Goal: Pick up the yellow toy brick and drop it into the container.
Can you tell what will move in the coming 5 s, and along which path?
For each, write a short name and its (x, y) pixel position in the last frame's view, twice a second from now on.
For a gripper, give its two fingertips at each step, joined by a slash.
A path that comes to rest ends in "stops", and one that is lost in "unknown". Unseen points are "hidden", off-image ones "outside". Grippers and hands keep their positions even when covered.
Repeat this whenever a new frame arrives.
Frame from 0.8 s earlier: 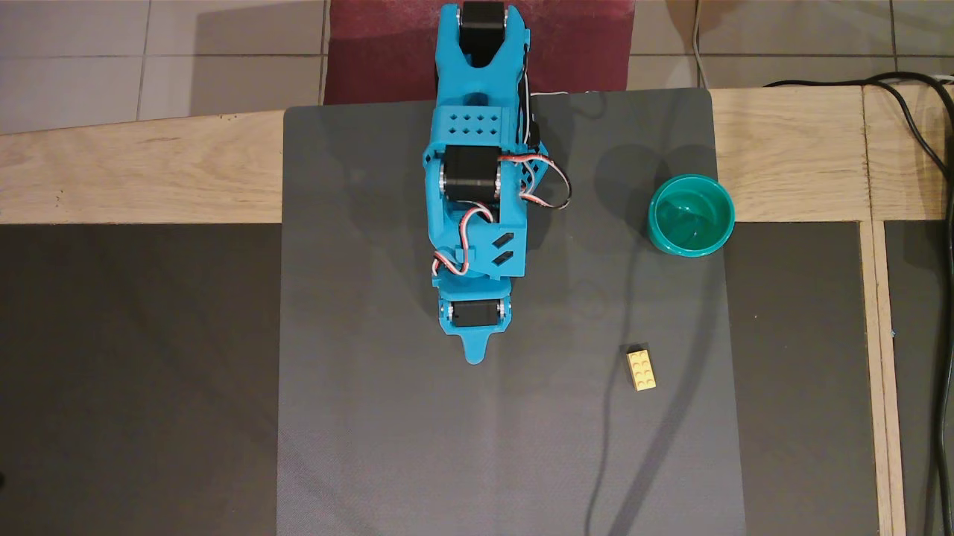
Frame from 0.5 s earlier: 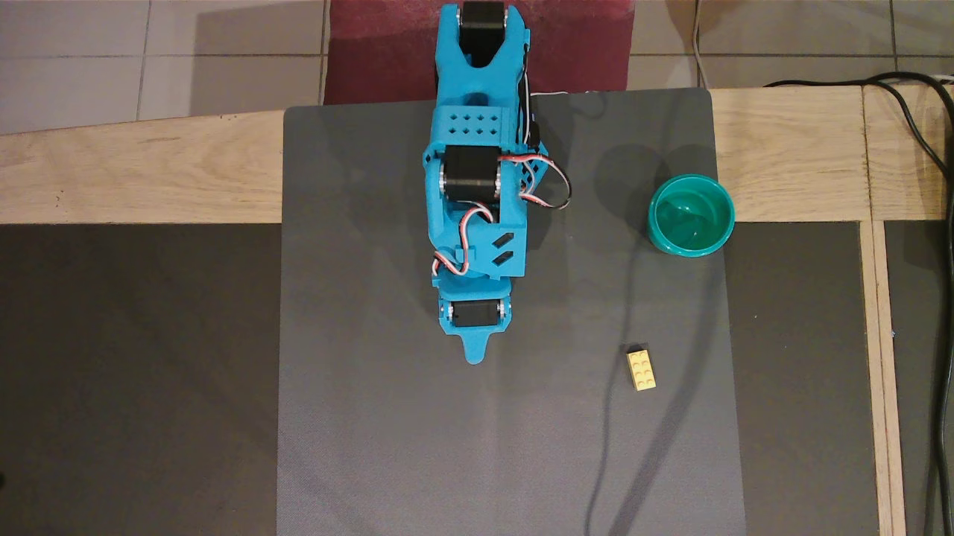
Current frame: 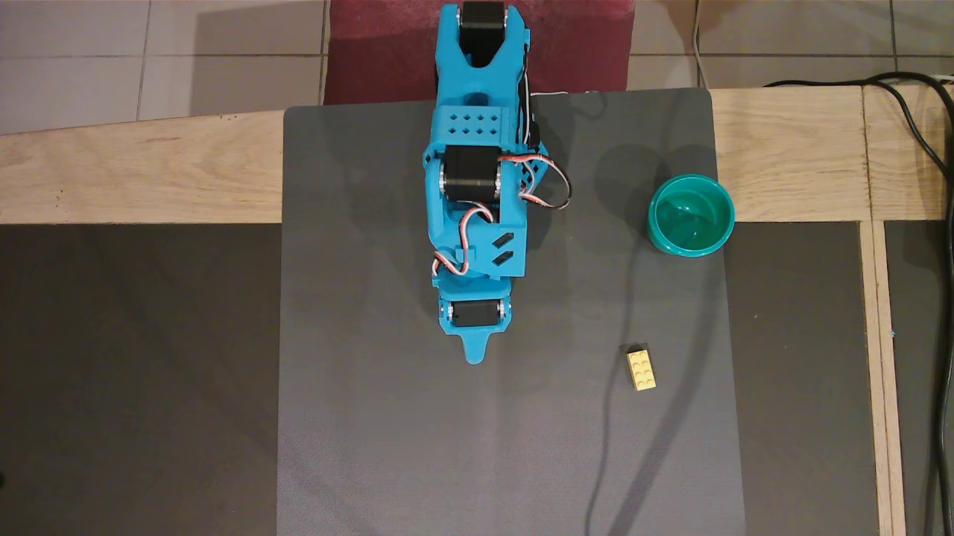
blue robot gripper: (475, 362)/(475, 356) (475, 362)/(475, 356) (475, 362)/(475, 356) (475, 365)/(475, 359) (511, 363)/(509, 358) (583, 368)/(576, 364) (653, 369)/(639, 367) (663, 357)/(641, 359) (658, 349)/(627, 355) (660, 350)/(623, 360) (658, 357)/(620, 368)

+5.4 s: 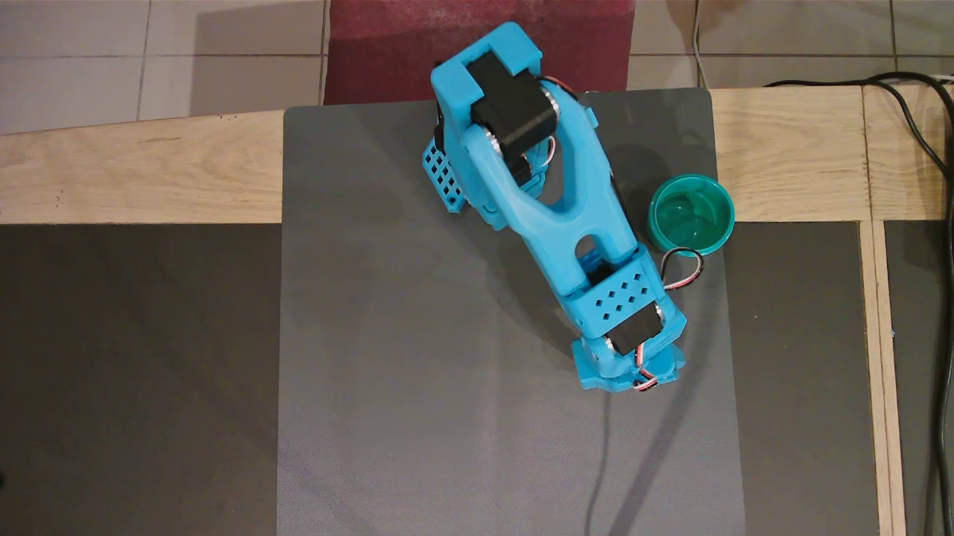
yellow toy brick: hidden hidden (681, 266) (694, 241) (715, 199) (698, 211) (698, 217) hidden (677, 225) stops
blue robot gripper: (650, 366)/(616, 374) (638, 362)/(612, 369) (671, 297)/(644, 306) (705, 230)/(679, 241) (726, 186)/(701, 199) (708, 198)/(684, 208) (706, 206)/(681, 215) (666, 281)/(652, 282) (531, 336)/(528, 331) (477, 353)/(477, 347) (475, 375)/(475, 368)

